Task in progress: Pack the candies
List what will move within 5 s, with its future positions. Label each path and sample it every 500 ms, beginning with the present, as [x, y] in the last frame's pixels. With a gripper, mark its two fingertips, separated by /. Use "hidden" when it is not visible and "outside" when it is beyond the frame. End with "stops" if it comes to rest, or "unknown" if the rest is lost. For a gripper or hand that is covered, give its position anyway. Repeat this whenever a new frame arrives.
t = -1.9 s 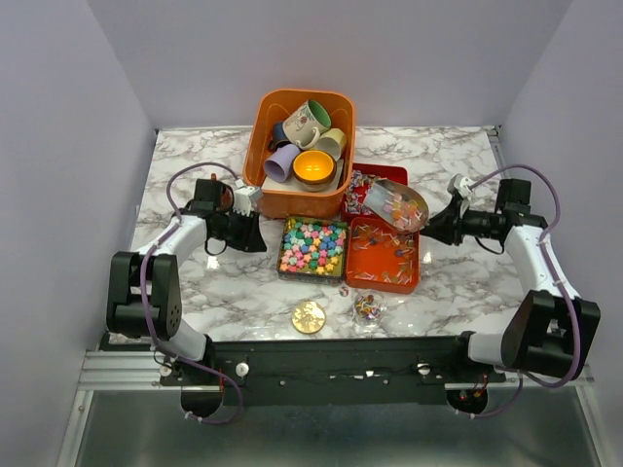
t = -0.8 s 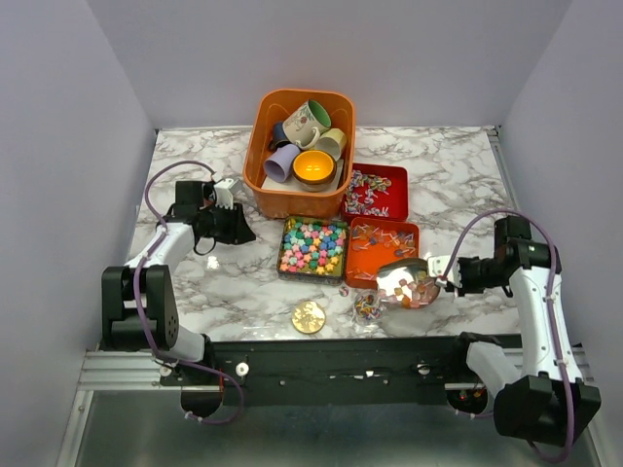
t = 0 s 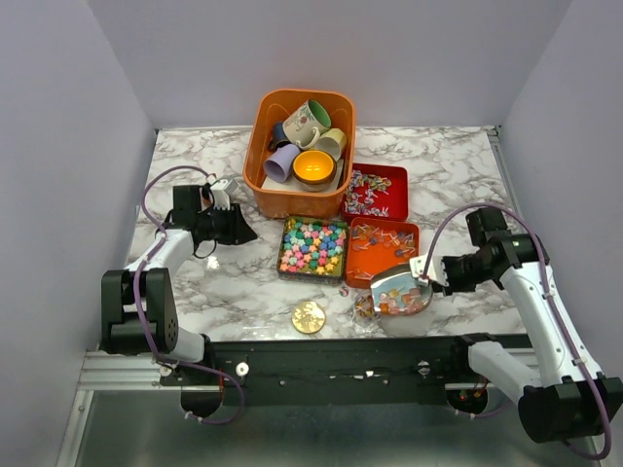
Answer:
metal scoop: [403, 291] [401, 285] [405, 268] [369, 243] [340, 231] [335, 230] [336, 240] [333, 251] [323, 262] [320, 266] [318, 267]
tin of colourful star candies: [313, 249] [313, 249] [313, 249] [313, 249] [313, 249] [313, 249] [313, 250] [313, 251] [309, 258] stops
robot's left gripper: [251, 234]/[257, 235] [253, 231]/[259, 232] [257, 225]/[263, 225] [286, 218]/[290, 221] [294, 224]/[298, 225] [247, 237]/[254, 233] [245, 273]/[251, 267] [256, 275]/[262, 270] [266, 276]/[273, 272] [272, 268]/[277, 264] [260, 259]/[266, 255]
robot's right gripper: [438, 288]/[436, 281] [436, 282]/[434, 276] [441, 268]/[440, 261] [406, 237]/[406, 230] [373, 234]/[372, 227] [364, 219]/[363, 213] [363, 220]/[360, 214] [348, 229]/[345, 224] [350, 248]/[348, 243] [347, 260]/[345, 255] [347, 261]/[345, 255]

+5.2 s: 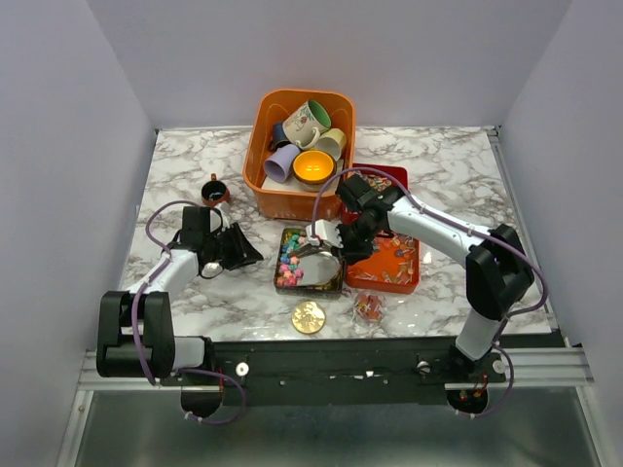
metal scoop: [317, 267] [315, 267] [330, 233] [378, 253] [392, 275] [406, 294] [408, 289] [404, 286] [409, 273] [422, 241] [458, 186]
robot's left gripper: [256, 260]/[262, 256] [253, 254]/[259, 251] [254, 250]/[260, 247] [256, 241]/[262, 237] [256, 235]/[262, 232] [256, 236]/[262, 232] [256, 234]/[261, 230] [256, 232]/[261, 229] [256, 231]/[262, 228] [254, 234]/[260, 230] [246, 225]/[254, 223]
robot's right gripper: [347, 263]/[346, 258] [346, 269]/[345, 263] [359, 244]/[359, 238] [409, 262]/[410, 255] [433, 293]/[432, 286] [444, 292]/[443, 286] [448, 278]/[447, 272] [445, 278]/[443, 272] [446, 276]/[444, 269] [460, 254]/[462, 248] [468, 213]/[473, 212]

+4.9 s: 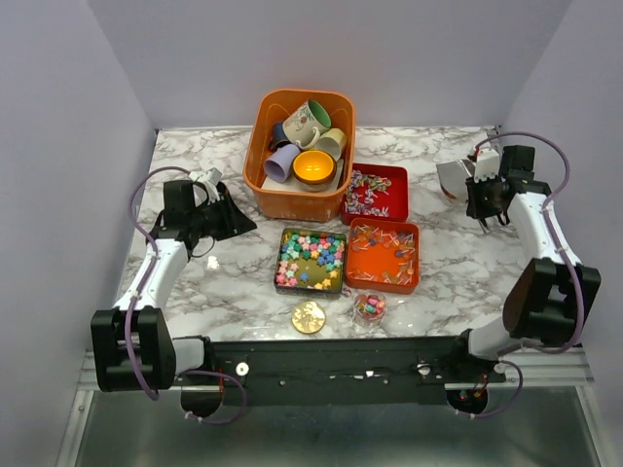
metal scoop: [458, 185] [454, 197] [454, 203] stops
round gold lid: [309, 317] [309, 317] [309, 317] [309, 317] [309, 317] [309, 317] [309, 317] [316, 315] [350, 305] [373, 308] [368, 304]
robot's left gripper: [248, 227]/[255, 225] [230, 228]/[241, 226] [227, 225]/[237, 223] [226, 222]/[247, 216] [207, 217]/[232, 211] [188, 218]/[212, 207] [192, 228]/[214, 215] [194, 229]/[215, 216] [242, 220]/[265, 223] [256, 233]/[277, 242] [256, 238]/[277, 247]
robot's right gripper: [469, 212]/[475, 211] [462, 224]/[467, 224] [454, 224]/[479, 220] [389, 219]/[400, 186] [339, 310]/[311, 285] [321, 327]/[290, 312] [324, 325]/[295, 312] [328, 325]/[301, 311] [365, 309]/[342, 283] [387, 318]/[369, 291] [379, 315]/[362, 289]

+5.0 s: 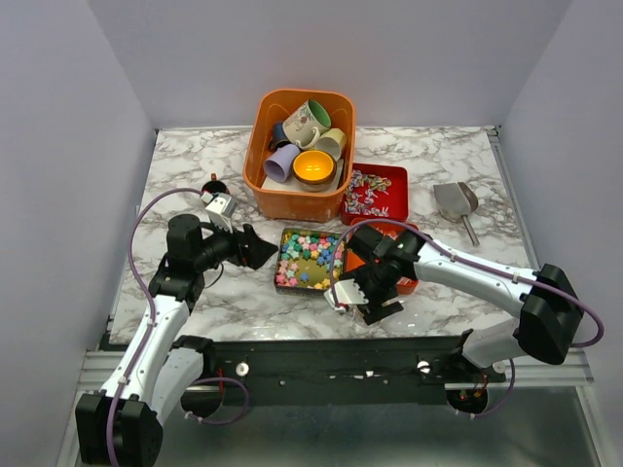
round gold lid: [368, 304] [368, 304] [368, 304] [369, 305] [370, 305] [372, 306] [373, 306] [374, 306] [374, 307] [381, 310] [388, 314]
clear glass jar: [369, 308] [369, 308] [369, 308] [369, 308] [369, 309] [371, 310] [372, 310] [373, 310] [373, 311] [380, 314] [386, 318]
robot's left gripper: [256, 238]/[277, 247] [256, 240]/[278, 249] [257, 241]/[278, 250] [255, 241]/[277, 250] [253, 240]/[274, 248] [255, 239]/[276, 248] [285, 252]/[301, 275] [325, 312]/[329, 346] [342, 310]/[351, 340] [369, 305]/[377, 335] [384, 305]/[391, 333]
robot's right gripper: [379, 315]/[362, 289] [380, 315]/[362, 289] [381, 316]/[363, 290] [381, 317]/[364, 291] [380, 319]/[362, 292] [383, 322]/[364, 293] [390, 318]/[372, 287] [402, 262]/[409, 227] [402, 235]/[423, 208] [400, 247]/[419, 220] [410, 289]/[414, 259]

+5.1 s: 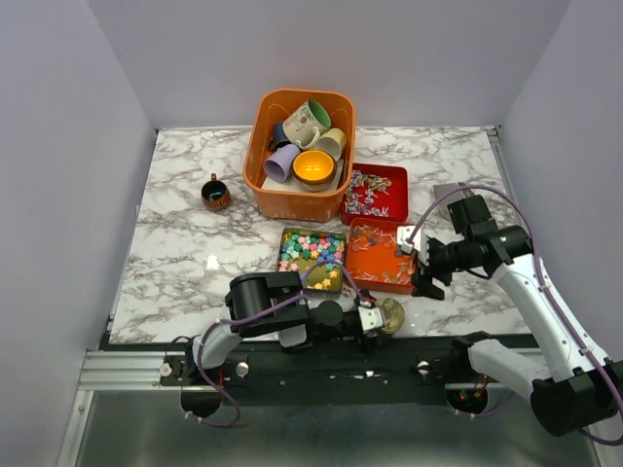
round gold lid: [388, 314] [386, 313] [386, 313] [386, 315] [379, 302] [364, 275] [362, 284] [361, 297] stops
clear glass jar: [386, 318] [385, 317] [385, 317] [385, 319] [378, 306] [363, 280] [361, 288] [360, 301] stops
tin of colourful star candies: [311, 261] [311, 261] [311, 261] [311, 261] [307, 257] [299, 249] stops
orange tray of lollipops: [383, 255] [383, 255] [383, 255] [383, 255] [381, 249] [379, 236] stops
red tray of swirl candies: [375, 194] [375, 194] [375, 194] [375, 194] [376, 189] [377, 179] stops
robot's left gripper: [383, 305]/[391, 334] [381, 305]/[389, 333] [381, 304]/[389, 332] [382, 303]/[389, 332] [380, 303]/[386, 331] [355, 267]/[369, 290] [355, 272]/[366, 296] [362, 294]/[365, 321] stops
robot's right gripper: [411, 293]/[413, 263] [395, 320]/[385, 294] [388, 324]/[378, 301] [381, 323]/[372, 302] [382, 321]/[374, 299] [394, 324]/[386, 302] [389, 299]/[385, 270] [378, 297]/[371, 270] [370, 303]/[360, 279] [364, 305]/[354, 282] [371, 293]/[362, 264]

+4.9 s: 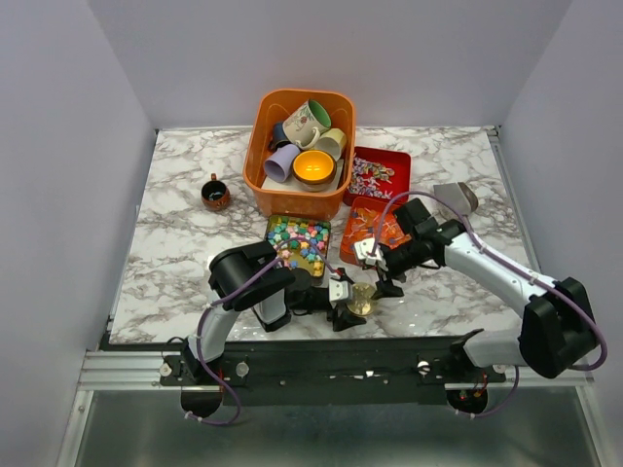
robot's right gripper: [371, 298]/[362, 271] [376, 306]/[363, 279] [379, 311]/[366, 284] [396, 324]/[387, 295] [376, 304]/[366, 276] [374, 309]/[361, 281] [393, 332]/[383, 301] [376, 307]/[368, 277] [370, 303]/[356, 274] [369, 303]/[358, 277] [364, 304]/[359, 276]

